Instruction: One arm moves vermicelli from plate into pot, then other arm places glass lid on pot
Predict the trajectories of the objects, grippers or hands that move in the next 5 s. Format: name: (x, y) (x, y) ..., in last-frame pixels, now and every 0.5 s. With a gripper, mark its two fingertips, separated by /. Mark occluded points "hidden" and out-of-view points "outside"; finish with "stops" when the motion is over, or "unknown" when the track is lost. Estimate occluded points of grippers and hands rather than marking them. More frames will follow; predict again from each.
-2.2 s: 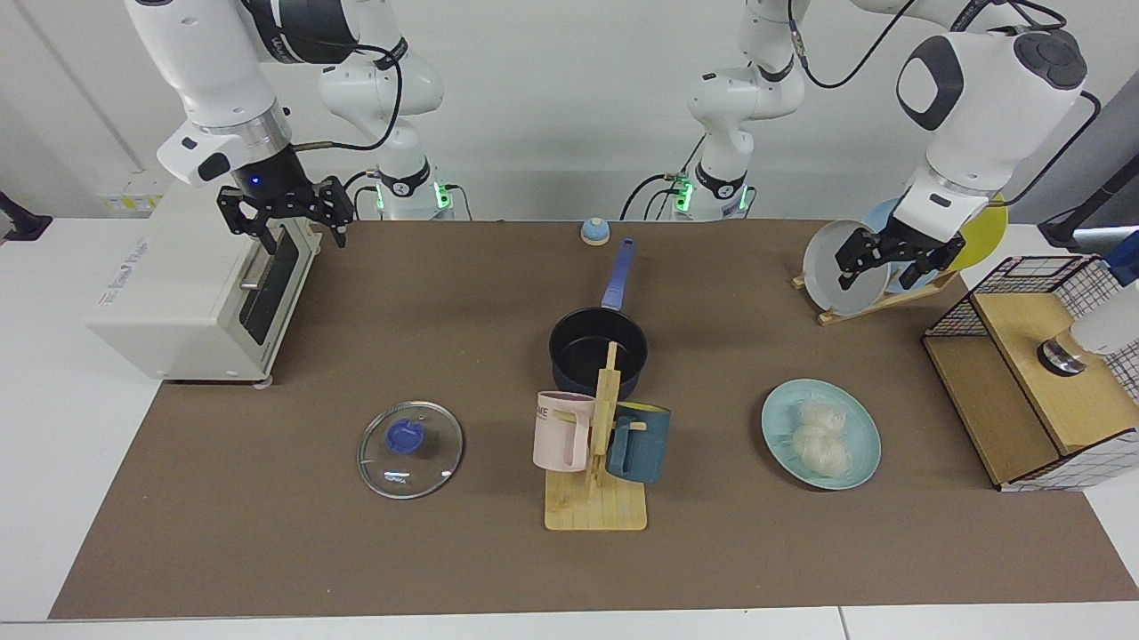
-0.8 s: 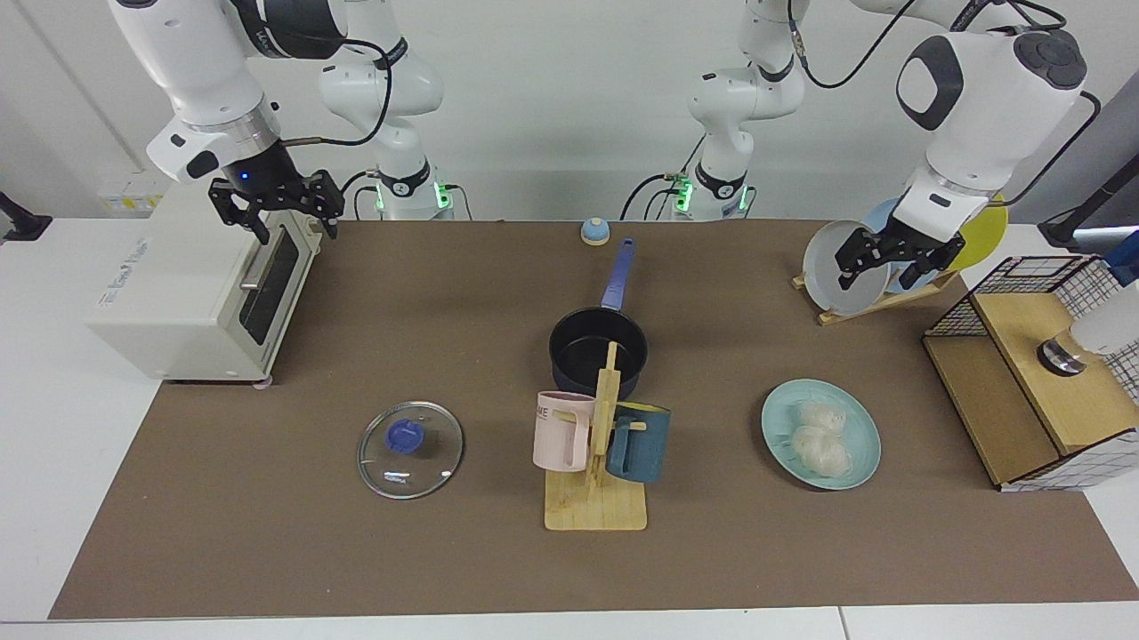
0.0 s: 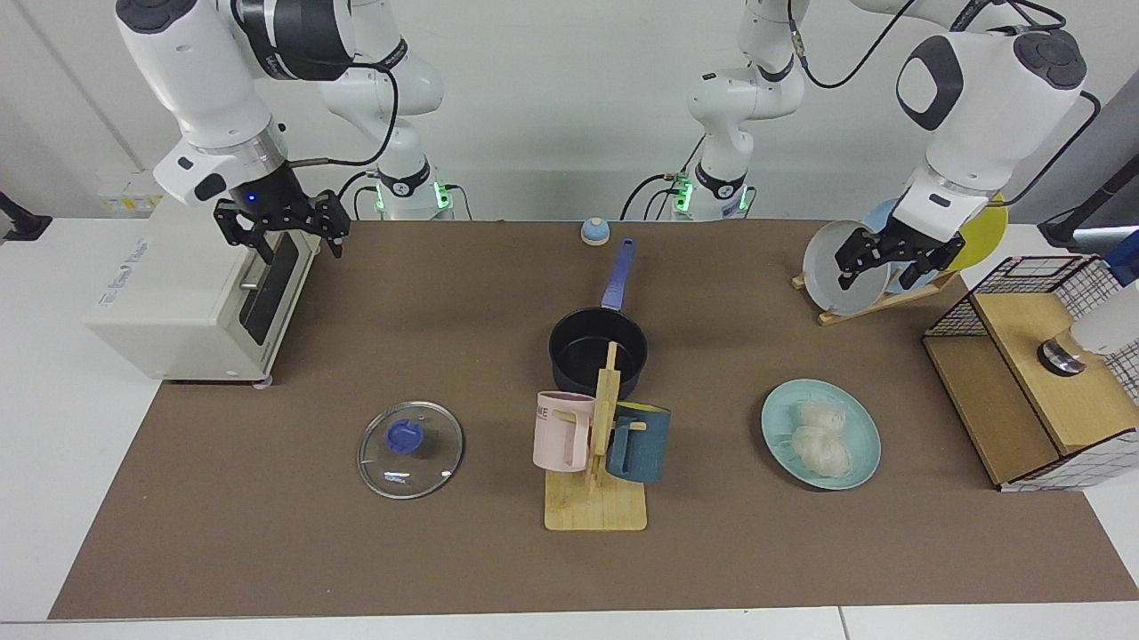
glass lid with blue knob: (411, 450) (411, 450) (411, 450) (411, 450) (411, 450) (411, 450) (411, 449) (408, 442) (415, 429) (406, 413) (402, 380)
white vermicelli bundle: (820, 437) (820, 437) (820, 437) (820, 437) (820, 437) (820, 437) (821, 438) (823, 439) (834, 399) (827, 343) (749, 317)
robot's left gripper: (845, 285)/(902, 284) (846, 285)/(902, 284) (846, 285)/(902, 284) (846, 296)/(901, 293) (828, 392)/(880, 389) (808, 439)/(859, 439) (799, 444)/(847, 444) (806, 447)/(832, 447) (826, 407)/(847, 405) (789, 330)/(811, 328) (668, 314)/(689, 311)
robot's right gripper: (280, 284)/(344, 278) (314, 355)/(377, 345) (345, 406)/(404, 396) (358, 442)/(415, 436) (378, 448)/(433, 441) (380, 452)/(434, 445) (383, 451)/(434, 444) (398, 447)/(422, 443) (407, 431)/(433, 424) (392, 405)/(418, 398) (390, 358)/(416, 351)

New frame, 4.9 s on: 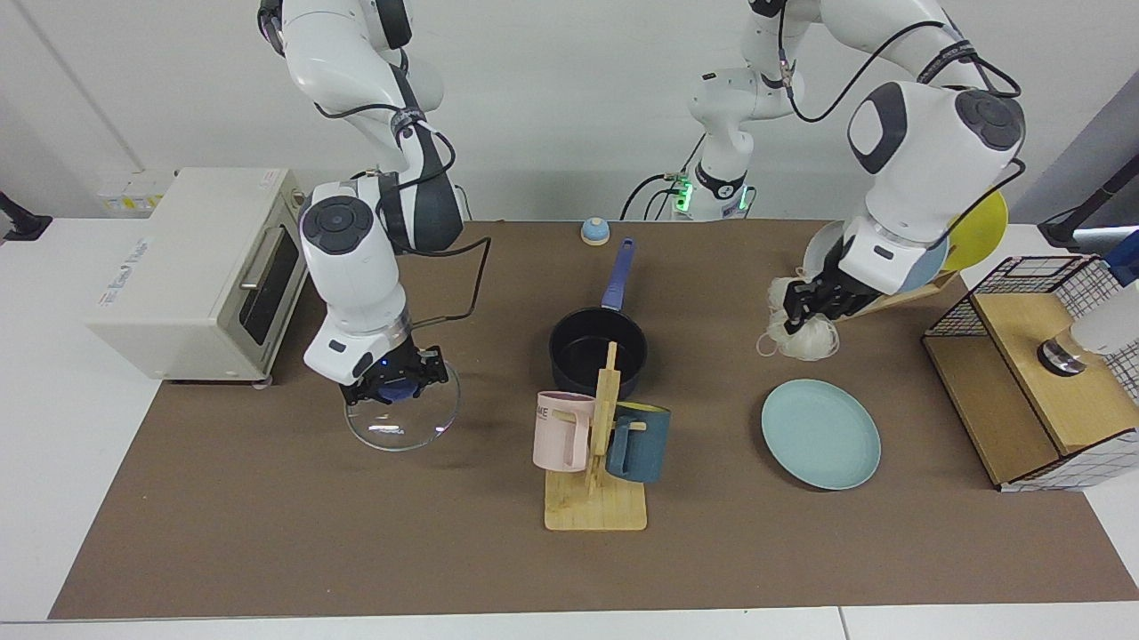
glass lid with blue knob: (402, 402) (402, 332) (397, 315) (410, 312) (417, 313) (458, 305) (484, 299) (547, 296) (590, 326) (598, 342) (598, 345)
white vermicelli bundle: (801, 322) (632, 309) (607, 335) (604, 347) (602, 356) stops
robot's left gripper: (701, 324)/(722, 321) (624, 312)/(645, 310) (597, 335)/(617, 333) (594, 351)/(613, 349) (597, 350)/(643, 342) (686, 339)/(736, 328) (814, 291)/(866, 287) (859, 272)/(912, 270) (843, 268)/(897, 266) (831, 268)/(887, 267) (833, 265)/(889, 264)
robot's right gripper: (386, 375)/(412, 368) (393, 337)/(417, 331) (388, 317)/(413, 310) (394, 305)/(420, 297) (408, 320)/(433, 312) (444, 311)/(468, 304) (506, 295)/(530, 291) (557, 303)/(580, 301) (583, 325)/(606, 324) (590, 343)/(612, 341) (588, 349)/(611, 347)

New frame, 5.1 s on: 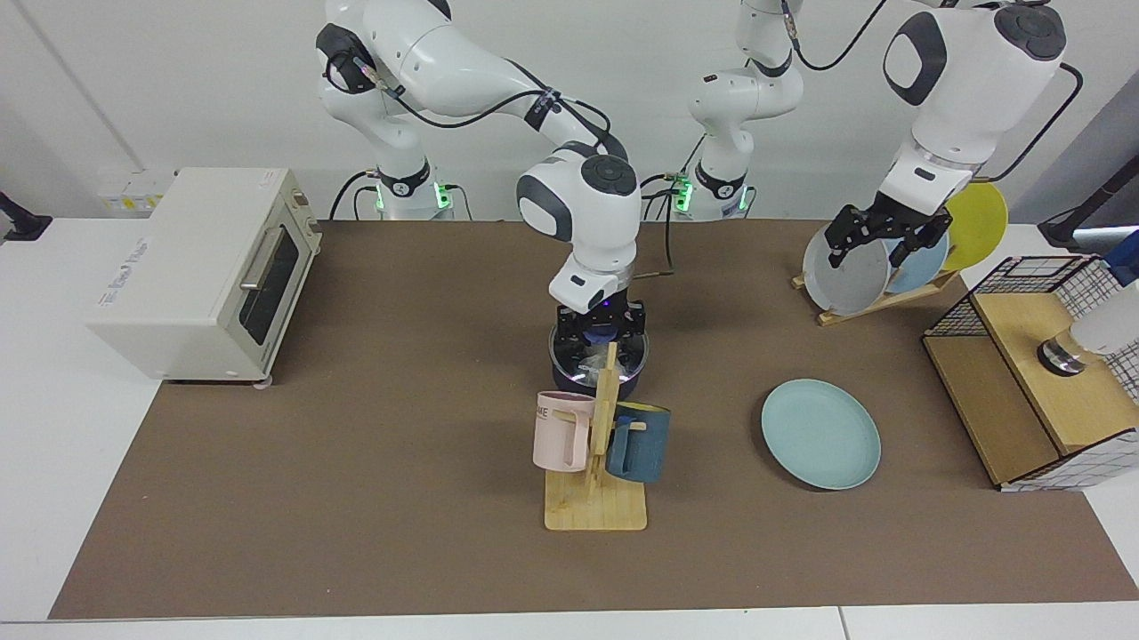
robot's right gripper: (588, 349)/(611, 348) (588, 348)/(611, 347) (588, 349)/(611, 348) (588, 349)/(611, 348) (582, 342)/(632, 339) (586, 322)/(636, 319) (575, 309)/(627, 305) (509, 313)/(567, 308) (376, 324)/(439, 316) (289, 284)/(355, 278) (257, 250)/(324, 247)

